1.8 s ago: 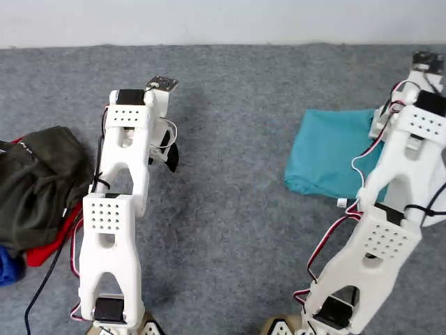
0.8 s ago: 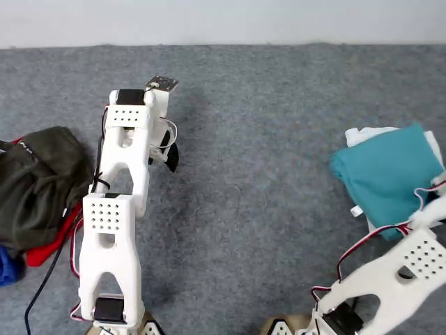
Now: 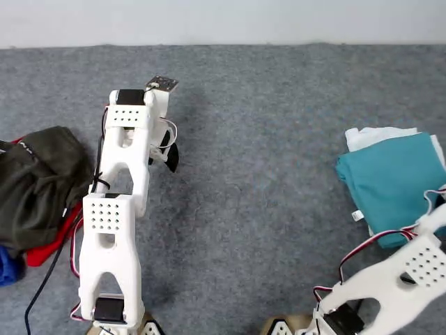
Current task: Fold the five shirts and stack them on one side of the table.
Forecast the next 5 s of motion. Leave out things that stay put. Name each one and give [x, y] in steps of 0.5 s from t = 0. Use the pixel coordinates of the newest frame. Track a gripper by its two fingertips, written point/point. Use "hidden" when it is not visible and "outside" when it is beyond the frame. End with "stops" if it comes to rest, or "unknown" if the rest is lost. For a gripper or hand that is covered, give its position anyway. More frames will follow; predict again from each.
dark olive shirt: [42, 186] [42, 186] [42, 186] [42, 186] [42, 186] [42, 186] [42, 186] [42, 186] [50, 187] [83, 195] [108, 197]
left gripper: [174, 172]/[150, 164] [174, 175]/[150, 168] [174, 179]/[150, 172] [174, 179]/[150, 172] [174, 179]/[150, 171] [147, 174]/[123, 169] [36, 165]/[13, 170] [7, 188]/[0, 199] [18, 181]/[13, 186] [75, 185]/[68, 187] [111, 185]/[104, 184]
right gripper: [437, 200]/[443, 211] [405, 181]/[418, 192] [374, 162]/[392, 173] [383, 156]/[402, 169] [403, 154]/[422, 168] [421, 153]/[438, 169] [427, 152]/[445, 170] [415, 153]/[441, 169] [382, 183]/[412, 191] [313, 210]/[337, 207] [285, 223]/[306, 215]

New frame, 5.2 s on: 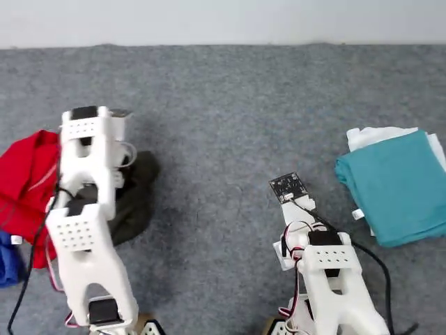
dark olive shirt: [116, 197] [120, 197] [124, 196] stops
left gripper: [120, 183]/[114, 182] [126, 183]/[119, 182] [131, 183]/[125, 182] stops

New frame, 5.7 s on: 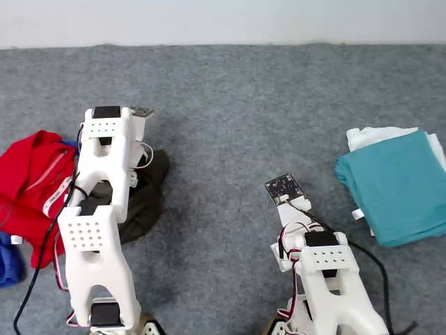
dark olive shirt: [125, 196] [159, 182] [193, 186] [194, 193] [182, 190] [178, 183] [176, 181] [176, 181] [176, 181] [174, 181] [167, 182]
left gripper: [134, 183]/[128, 181] [184, 150]/[177, 147] [199, 131]/[192, 127] [181, 135]/[174, 131] [155, 137]/[136, 131] [127, 134]/[89, 123] [160, 163]/[124, 150] [192, 189]/[167, 176] [192, 194]/[177, 185] [181, 193]/[175, 189] [142, 181]/[136, 179]
right gripper: [282, 226]/[302, 218] [282, 226]/[302, 218] [282, 226]/[302, 218] [310, 215]/[332, 212] [322, 205]/[344, 204] [308, 201]/[331, 197] [303, 202]/[325, 197] [302, 203]/[325, 198] [302, 203]/[325, 198] [300, 204]/[323, 199] [290, 207]/[313, 200]

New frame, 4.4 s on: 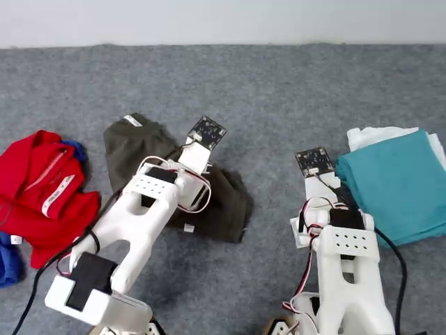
dark olive shirt: [176, 181] [169, 182] [162, 183] [155, 184] [155, 186] [156, 187] [156, 188] [156, 188] [165, 186] [171, 190] [173, 194]
left gripper: [188, 195]/[183, 191] [150, 184]/[144, 181] [112, 172]/[105, 171] [73, 161]/[66, 161] [76, 165]/[69, 165] [79, 169]/[72, 169] [81, 172]/[74, 172] [81, 172]/[74, 172] [81, 172]/[74, 172] [99, 174]/[83, 172] [122, 182]/[93, 177]
right gripper: [302, 203]/[325, 198] [292, 206]/[315, 200] [282, 210]/[305, 202] [272, 213]/[295, 204] [254, 220]/[274, 209] [237, 227]/[254, 214] [224, 231]/[237, 218] [227, 222]/[232, 217] [266, 163]/[272, 159] [273, 151]/[283, 144] [239, 198]/[254, 185]

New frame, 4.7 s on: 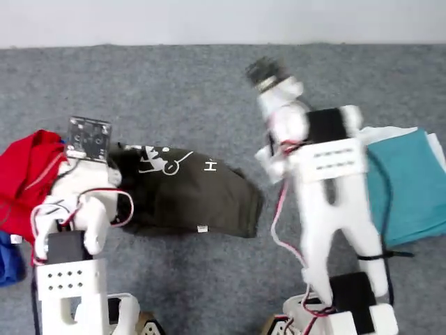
left gripper: [111, 175]/[89, 172] [130, 187]/[95, 181] [130, 187]/[95, 181] [130, 187]/[95, 181] [118, 173]/[79, 171] [151, 197]/[117, 191] [169, 212]/[138, 204] [169, 218]/[141, 209] [165, 221]/[141, 212] [161, 224]/[141, 215] [155, 224]/[144, 217]
right gripper: [266, 158]/[280, 149] [221, 225]/[236, 208] [227, 233]/[233, 226] [235, 208]/[240, 203] [245, 178]/[250, 173] [245, 178]/[250, 173] [246, 183]/[251, 178] [249, 185]/[254, 180] [255, 183]/[259, 178] [260, 181]/[265, 177] [262, 181]/[267, 176]

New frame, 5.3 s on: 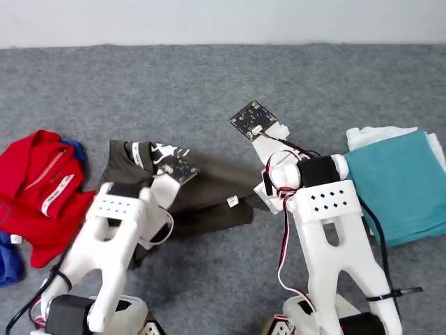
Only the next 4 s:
dark olive shirt: [169, 195] [176, 182] [183, 169] [195, 182] [207, 208] [218, 193] [224, 174] [225, 166] [219, 181]
left gripper: [152, 222]/[146, 218] [133, 166]/[126, 161] [114, 109]/[106, 104] [61, 116]/[51, 114] [10, 149]/[2, 150] [68, 109]/[61, 106] [124, 68]/[116, 64] [149, 70]/[143, 67] [158, 112]/[140, 103]
right gripper: [262, 181]/[267, 176] [273, 153]/[280, 147] [285, 124]/[292, 119] [345, 121]/[355, 117] [407, 147]/[422, 144] [381, 138]/[394, 137] [337, 105]/[345, 104] [321, 78]/[328, 77] [310, 97]/[327, 94]

